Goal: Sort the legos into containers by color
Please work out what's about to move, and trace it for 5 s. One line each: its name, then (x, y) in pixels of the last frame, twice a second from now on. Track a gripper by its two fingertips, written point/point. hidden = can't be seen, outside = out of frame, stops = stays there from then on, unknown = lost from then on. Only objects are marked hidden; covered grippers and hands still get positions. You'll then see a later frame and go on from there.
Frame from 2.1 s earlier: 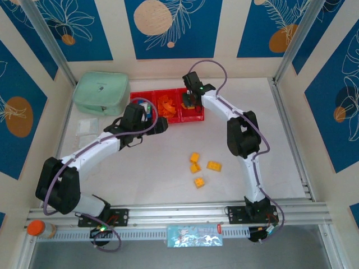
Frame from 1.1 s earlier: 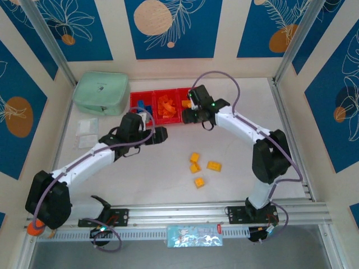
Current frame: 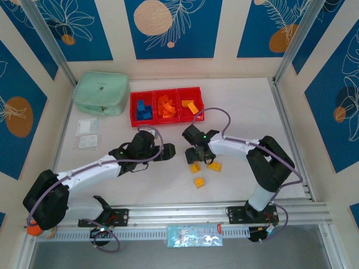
small yellow lego brick: hidden (196, 156) (195, 144) hidden hidden (186, 110) stops
robot's left gripper: (156, 152)/(173, 150) (156, 152)/(173, 150) (157, 150)/(174, 148) (155, 137)/(173, 136) (149, 131)/(166, 129) (149, 130)/(166, 127) (151, 131)/(168, 128) (162, 149)/(179, 149) (167, 154)/(184, 153) stops
robot's right gripper: (193, 159)/(207, 155) (196, 154)/(205, 151) (195, 152)/(203, 149) (189, 116)/(197, 114) (187, 96)/(195, 95) (184, 94)/(196, 91) (192, 104)/(208, 102) (207, 146)/(225, 147) (210, 164)/(229, 168) (208, 166)/(225, 169) (209, 165)/(220, 167)

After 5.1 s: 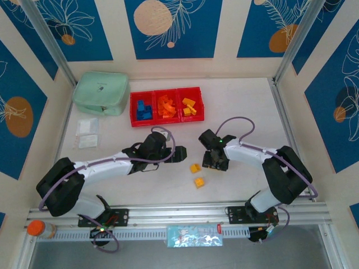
long yellow lego brick: (214, 166) hidden hidden hidden hidden (191, 100) stops
robot's left gripper: (168, 154)/(185, 153) (161, 146)/(178, 144) (147, 133)/(164, 129) (146, 132)/(163, 129) (146, 132)/(163, 128) (148, 139)/(164, 136) (154, 156)/(170, 154) (153, 155)/(170, 152) (153, 155)/(170, 152) (153, 155)/(170, 152) (144, 140)/(161, 137)
robot's right gripper: (209, 165)/(220, 166) (202, 134)/(212, 135) (188, 104)/(198, 105) (186, 100)/(198, 101) (184, 98)/(198, 99) (186, 120)/(202, 119) (190, 163)/(205, 159) (190, 168)/(202, 165) (192, 168)/(201, 166) (193, 164)/(200, 163) (188, 118)/(195, 117)

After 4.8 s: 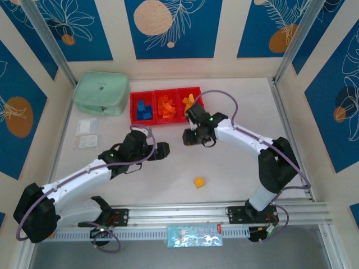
robot's left gripper: (149, 149)/(166, 147) (143, 134)/(160, 130) (144, 131)/(161, 126) (145, 132)/(162, 128) (152, 153)/(169, 152) (149, 162)/(167, 160) (149, 161)/(166, 160) (148, 149)/(166, 148) (144, 135)/(161, 132) (136, 129)/(153, 125) (89, 138)/(109, 131)
robot's right gripper: (188, 141)/(195, 140) (188, 103)/(194, 102) (185, 93)/(196, 92) (184, 109)/(197, 107) (193, 167)/(208, 162) (195, 185)/(209, 179) (196, 180)/(201, 178) (194, 135)/(200, 135) (190, 100)/(196, 100) (190, 96)/(205, 95) (240, 125)/(260, 129)

